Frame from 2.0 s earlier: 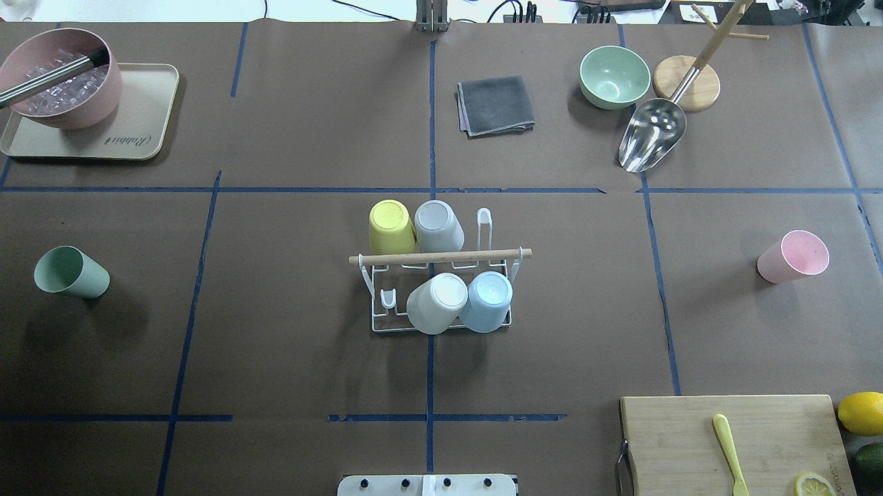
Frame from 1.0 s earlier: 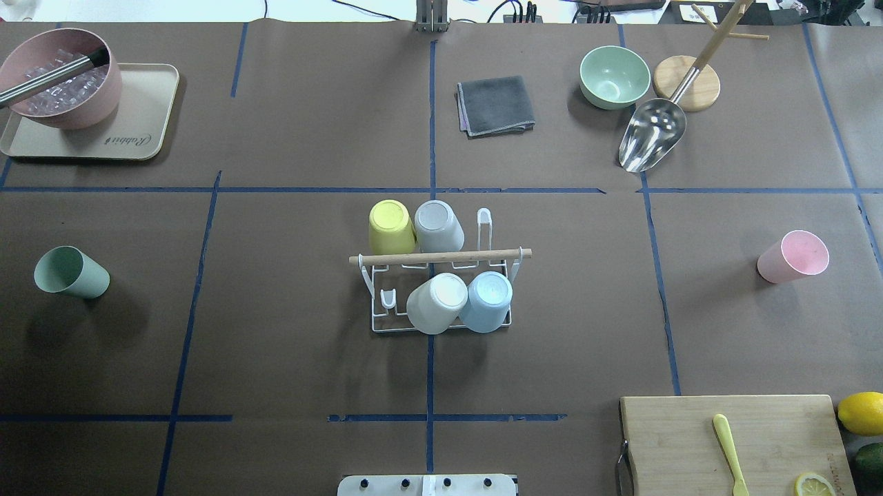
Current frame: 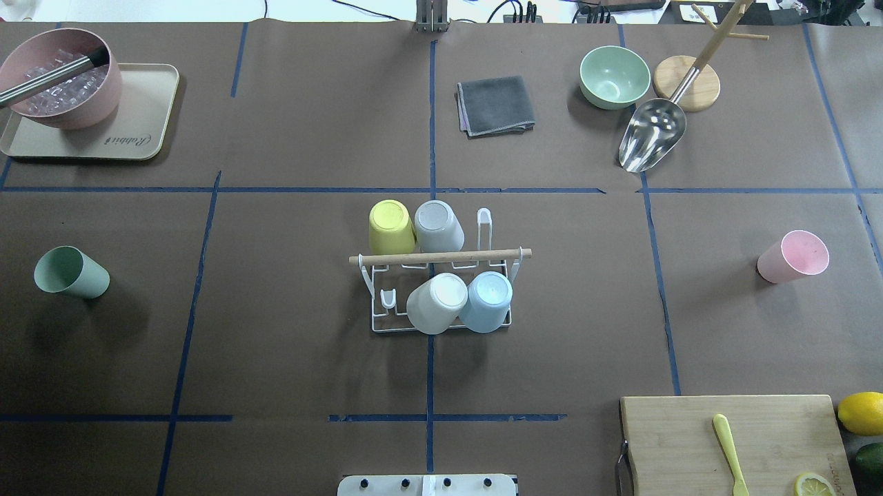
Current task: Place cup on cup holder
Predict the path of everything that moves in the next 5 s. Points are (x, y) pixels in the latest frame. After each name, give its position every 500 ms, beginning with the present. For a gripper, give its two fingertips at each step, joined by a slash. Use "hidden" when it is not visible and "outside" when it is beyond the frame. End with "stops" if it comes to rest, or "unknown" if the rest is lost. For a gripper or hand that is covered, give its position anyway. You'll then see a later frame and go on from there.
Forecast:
robot's left gripper: outside outside outside outside/(48, 156) (52, 150)/(98, 174) (55, 172)/(100, 192) (65, 198)/(112, 216) (67, 224)/(115, 243) (53, 246)/(102, 264) (47, 254)/(97, 271) (58, 270)/(108, 284)
robot's right gripper: outside outside (837, 197)/outside (755, 233)/(794, 201) (755, 246)/(783, 206) (765, 266)/(789, 224) (768, 261)/(787, 216) (769, 270)/(785, 225) (779, 269)/(797, 225) (791, 273)/(808, 230) (800, 278)/(816, 235)

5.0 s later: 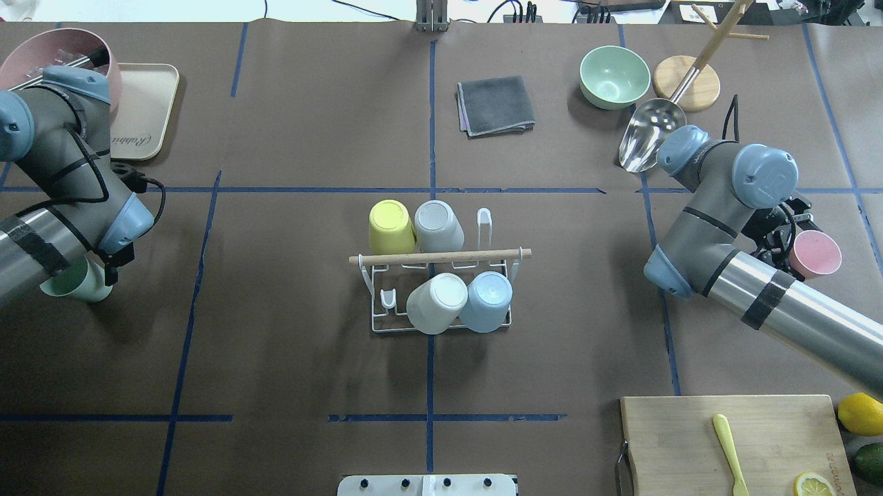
mint green cup: (75, 276) (73, 280) (71, 284) (68, 286) (60, 276) (69, 245) (120, 183) (174, 129) (216, 101) (260, 96) (289, 145)
pink cup: (807, 256) hidden hidden hidden hidden (600, 150) (558, 138) (532, 141) (522, 160) (495, 177) (479, 189)
robot's left gripper: (58, 269)/(108, 283) (57, 281)/(107, 295) (53, 289)/(104, 303) (49, 293)/(97, 307) (47, 291)/(82, 302) (51, 249)/(83, 263) (117, 179)/(138, 201) (176, 122)/(197, 147) (216, 80)/(234, 110) (260, 56)/(277, 100) (297, 124)/(320, 171)
robot's right gripper: (800, 278)/(815, 235) (805, 281)/(819, 240) (799, 275)/(814, 245) (729, 236)/(744, 208) (645, 201)/(655, 175) (594, 180)/(599, 150) (547, 161)/(556, 129) (520, 171)/(529, 135) (501, 189)/(513, 154) (475, 207)/(489, 172) (459, 215)/(474, 180)

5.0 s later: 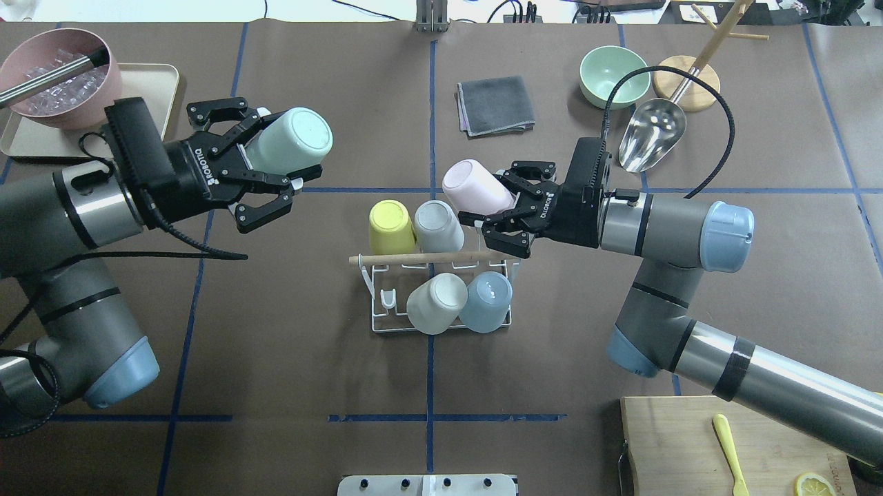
mint green cup: (290, 142) (280, 194) (304, 240) (338, 248) (357, 260) (375, 272) (379, 274) (377, 277) (388, 297) stops
pink cup: (479, 189) (476, 192) (477, 198) (482, 200) (483, 212) (484, 226) stops
robot's left gripper: (299, 120)/(321, 168) (288, 170)/(310, 214) (313, 212)/(338, 254) (345, 220)/(371, 262) (368, 239)/(392, 280) (381, 249)/(404, 288) (384, 251)/(408, 289) (382, 252)/(405, 290) (371, 246)/(403, 299) (370, 237)/(403, 291) (356, 176)/(397, 234)
robot's right gripper: (459, 215)/(475, 180) (457, 216)/(473, 182) (458, 223)/(474, 189) (464, 223)/(479, 189) (466, 228)/(485, 188) (471, 235)/(492, 190) (527, 201)/(541, 163) (747, 108)/(761, 95) (881, 146)/outside outside outside

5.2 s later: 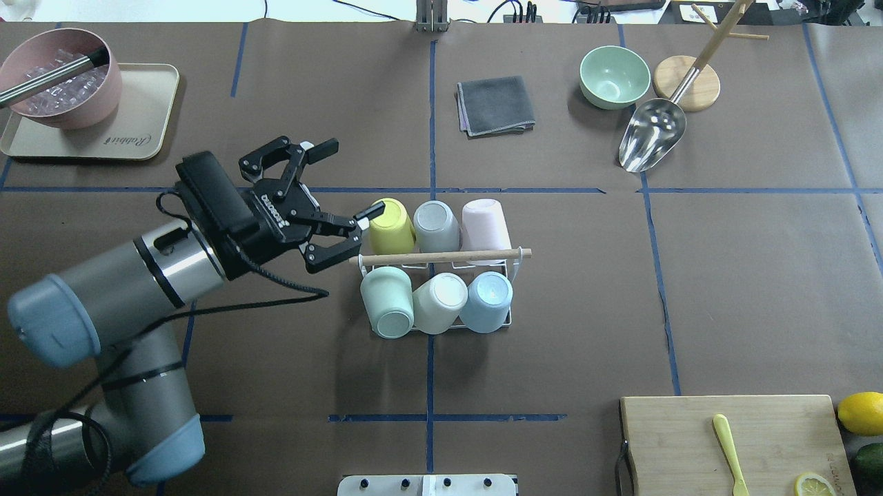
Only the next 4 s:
robot's left gripper: (341, 147)/(383, 205) (270, 113)/(307, 161) (119, 99)/(164, 129) outside/(38, 141) outside outside outside outside outside

